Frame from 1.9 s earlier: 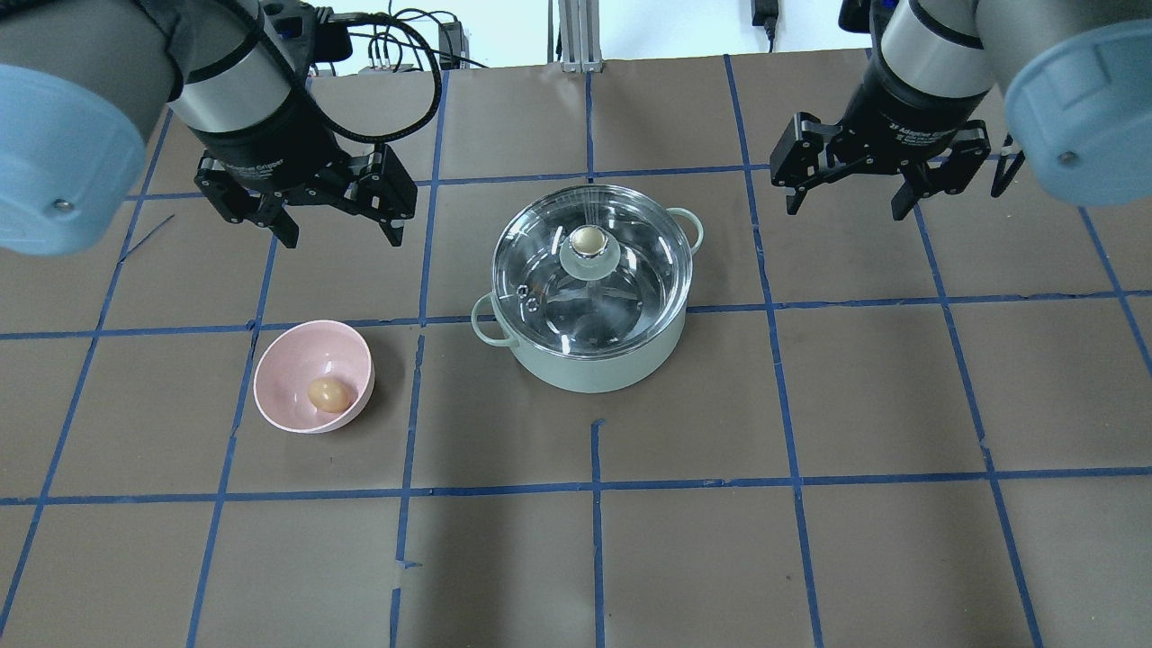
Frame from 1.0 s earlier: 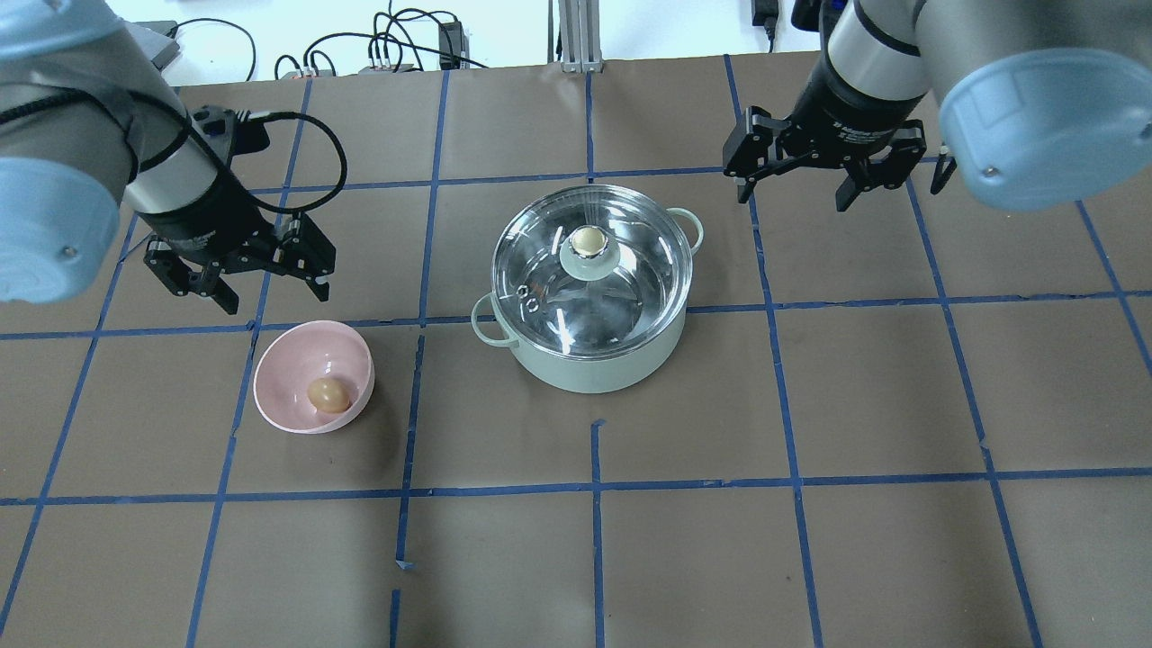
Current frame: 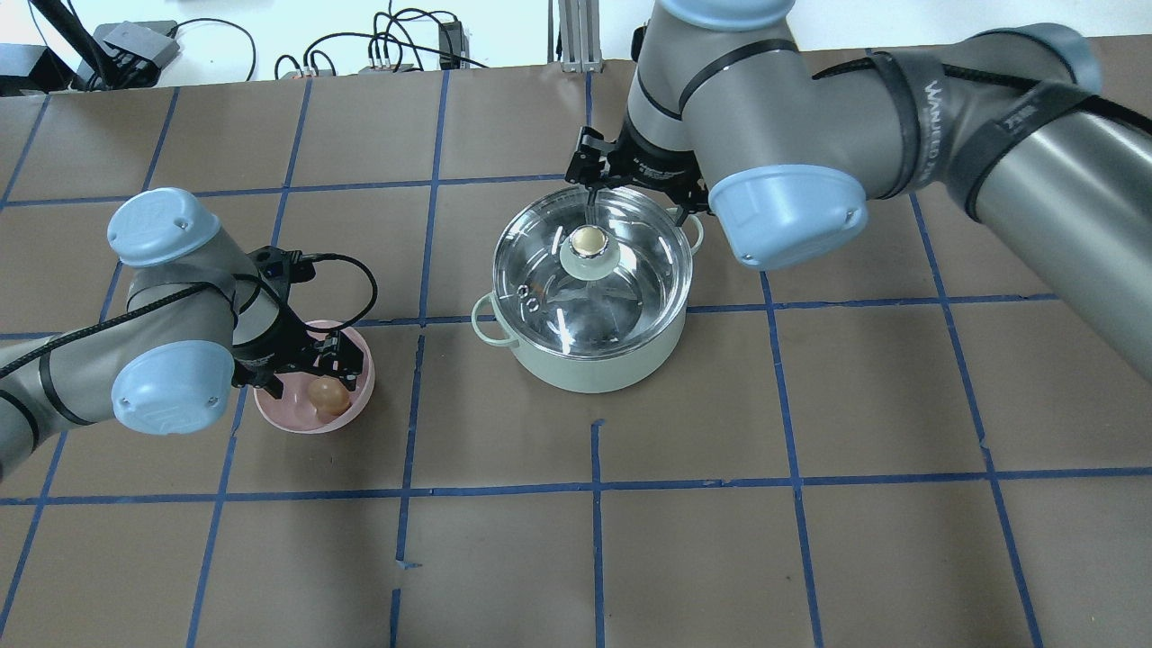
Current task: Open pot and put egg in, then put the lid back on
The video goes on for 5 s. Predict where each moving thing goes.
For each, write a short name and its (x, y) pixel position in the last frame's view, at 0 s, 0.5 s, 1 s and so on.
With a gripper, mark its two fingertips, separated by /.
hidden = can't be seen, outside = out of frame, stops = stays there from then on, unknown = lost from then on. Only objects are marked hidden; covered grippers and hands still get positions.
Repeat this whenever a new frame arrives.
glass pot lid with knob: (592, 270) (592, 270) (592, 270) (592, 270) (588, 269) (596, 261) (602, 245) (663, 218) (772, 184) (847, 175) (872, 176)
brown egg: (328, 394) (328, 394) (328, 394) (328, 394) (328, 394) (328, 394) (328, 394) (326, 396) (324, 397) (323, 395) (315, 374)
robot's left gripper: (289, 395)/(356, 388) (293, 398)/(358, 392) (293, 399)/(358, 392) (290, 398)/(354, 390) (291, 400)/(353, 391) (295, 401)/(356, 392) (298, 402)/(357, 394) (300, 405)/(357, 397) (315, 405)/(349, 400) (314, 402)/(347, 398) (306, 381)/(340, 377)
robot's right gripper: (579, 203)/(656, 225) (557, 214)/(630, 233) (560, 232)/(626, 247) (556, 244)/(615, 256) (568, 245)/(608, 251) (579, 231)/(619, 235) (585, 214)/(626, 220) (640, 184)/(683, 189) (764, 146)/(810, 150) (838, 136)/(889, 137) (850, 141)/(902, 141)

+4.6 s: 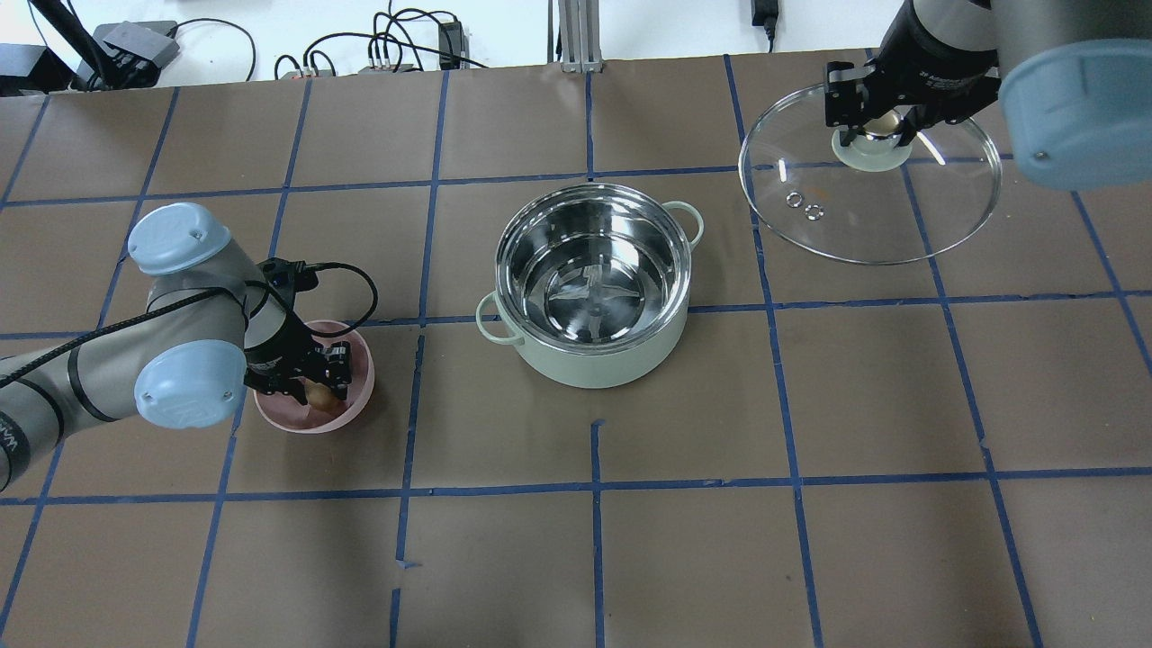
glass pot lid with knob: (869, 173) (873, 177) (871, 180) (874, 181) (875, 182) (875, 183) (873, 183) (842, 185) (746, 202) (655, 226) (610, 246)
brown egg: (322, 394) (319, 356) (362, 277) (515, 250) (565, 257) (574, 277) (578, 293) (568, 299) (552, 306) (542, 310) (542, 310)
robot's left gripper: (312, 400)/(346, 396) (302, 364)/(338, 361) (344, 282)/(384, 278) (511, 246)/(552, 243) (575, 269)/(612, 269) (574, 275)/(614, 276) (540, 245)/(615, 249) (428, 240)/(518, 245) (285, 264)/(380, 269) (254, 267)/(351, 270) (252, 259)/(350, 261)
robot's right gripper: (846, 138)/(898, 138) (850, 142)/(902, 142) (849, 145)/(900, 145) (850, 147)/(902, 147) (850, 148)/(902, 148) (851, 148)/(903, 148) (851, 149)/(902, 149) (830, 150)/(881, 150) (733, 171)/(781, 173) (621, 200)/(666, 199) (579, 220)/(621, 219)

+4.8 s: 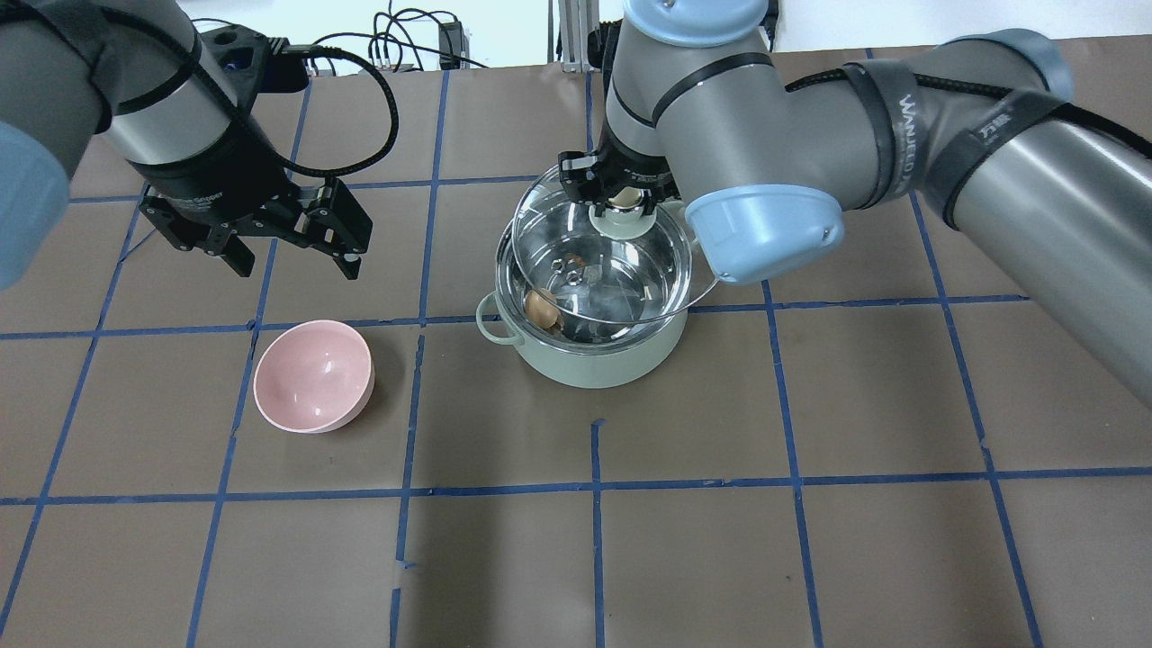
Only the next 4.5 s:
glass pot lid with knob: (617, 239) (599, 254) stops
robot's right gripper: (591, 211)/(635, 210) (575, 230)/(616, 227) (573, 234)/(614, 231) (571, 232)/(612, 229) (571, 231)/(611, 228) (569, 228)/(615, 225) (561, 228)/(623, 223) (562, 212)/(624, 208) (595, 180)/(656, 177) (704, 135)/(774, 136)

